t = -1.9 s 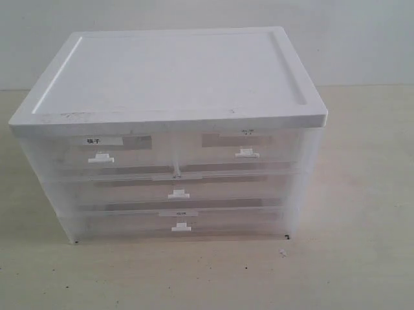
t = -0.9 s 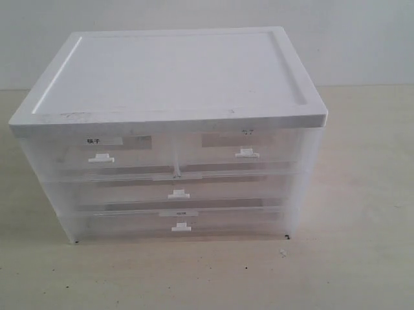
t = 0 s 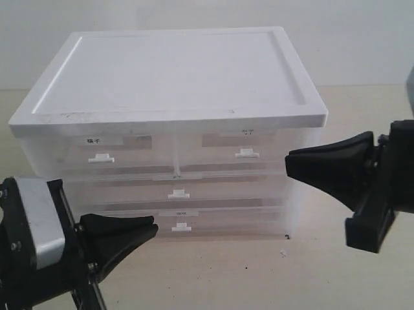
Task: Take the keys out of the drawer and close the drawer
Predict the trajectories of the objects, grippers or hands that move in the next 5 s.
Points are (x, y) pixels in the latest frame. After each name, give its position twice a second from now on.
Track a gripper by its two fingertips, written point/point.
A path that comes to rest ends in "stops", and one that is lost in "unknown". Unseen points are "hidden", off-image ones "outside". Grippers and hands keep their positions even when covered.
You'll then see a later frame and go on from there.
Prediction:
bunch of keys with blue fob: hidden hidden hidden hidden hidden (169, 161) (168, 174) stops
wide translucent drawer: (175, 182) (175, 182) (175, 182) (175, 182) (176, 187) (176, 193) (178, 212) stops
robot's left gripper: (154, 224)/(155, 228) (161, 197)/(172, 228) (173, 192)/(181, 222) (184, 191)/(186, 203) (185, 198)/(186, 202) (191, 225)/(192, 228) (188, 269)/(188, 273) (193, 298)/(195, 308) (186, 224)/(211, 281) (189, 204)/(201, 255) (188, 227)/(190, 237)
robot's right gripper: (286, 160)/(286, 160) (273, 158)/(273, 158) (267, 147)/(267, 147) (267, 147)/(267, 147) (278, 136)/(278, 136) (284, 130)/(284, 130) (285, 130)/(285, 130) (288, 130)/(288, 130) stops

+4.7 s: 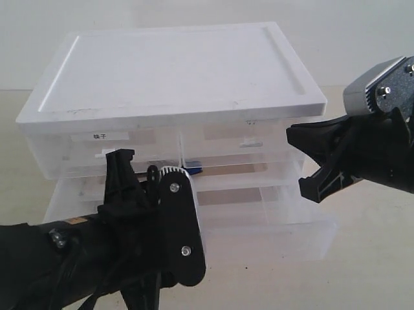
bunch of keys with blue fob: (168, 178) (168, 176) (167, 196) (166, 200) (166, 201) (166, 201) (166, 201) (166, 201) (170, 208) (184, 238) (190, 251)
wide translucent drawer: (178, 217) (178, 214) (177, 234) (177, 239) stops
robot's left gripper: (180, 202)/(190, 248) (190, 230)/(192, 240) (189, 269)/(190, 277) (182, 287)/(183, 295) (181, 262)/outside (166, 225)/(168, 230) (161, 183)/(164, 185) (158, 197)/(160, 199) (169, 190)/(172, 191) (192, 228)/(195, 230) (187, 220)/(202, 239)

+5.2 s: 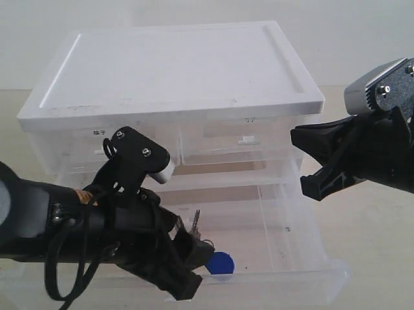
bunch of keys with blue fob: (190, 251) (186, 254) (166, 248) (167, 245) (167, 241) (168, 239) (170, 238) (172, 236) (175, 220) (173, 187) (170, 283)
robot's left gripper: (179, 225)/(212, 256) (201, 219)/(226, 241) (195, 198)/(197, 200) (151, 206)/(179, 249) (159, 225)/(173, 253) (167, 218)/(171, 225) (153, 206)/(174, 254) (170, 219)/(187, 252) (171, 216)/(180, 235) (159, 160)/(171, 181) (160, 238)/(166, 276)

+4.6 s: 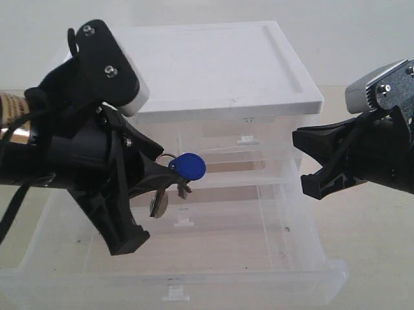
bunch of keys with blue fob: (172, 180) (169, 309) hidden hidden hidden hidden hidden hidden hidden hidden hidden
wide translucent drawer: (175, 238) (175, 238) (175, 238) (175, 238) (174, 229) (174, 215) (174, 197) (175, 191) (175, 187) (176, 176) (177, 172)
robot's left gripper: (161, 156)/(173, 178) (155, 283)/outside outside outside outside (141, 274)/(143, 278) (137, 212)/(140, 215) (155, 239)/(157, 242) (134, 226)/(136, 229) (153, 186)/(155, 189) (148, 183)/(150, 185)

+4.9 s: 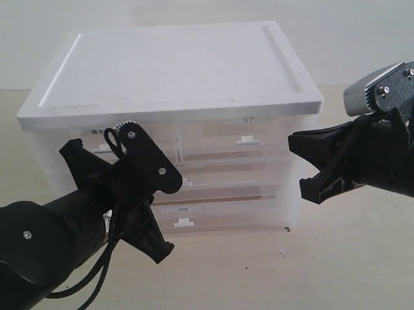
robot's left gripper: (148, 183)/(150, 185) (175, 252)/(177, 256) outside outside outside (162, 239)/(165, 243) (152, 233)/(164, 252) (113, 187)/(115, 191) outside outside outside
robot's right gripper: (291, 141)/(291, 141) (291, 141)/(291, 141) (291, 141)/(291, 141) (292, 142)/(292, 142) (292, 142)/(292, 142) (292, 143)/(292, 143) (292, 143)/(292, 143) (327, 101)/(327, 101) (399, 101)/(399, 101) outside outside

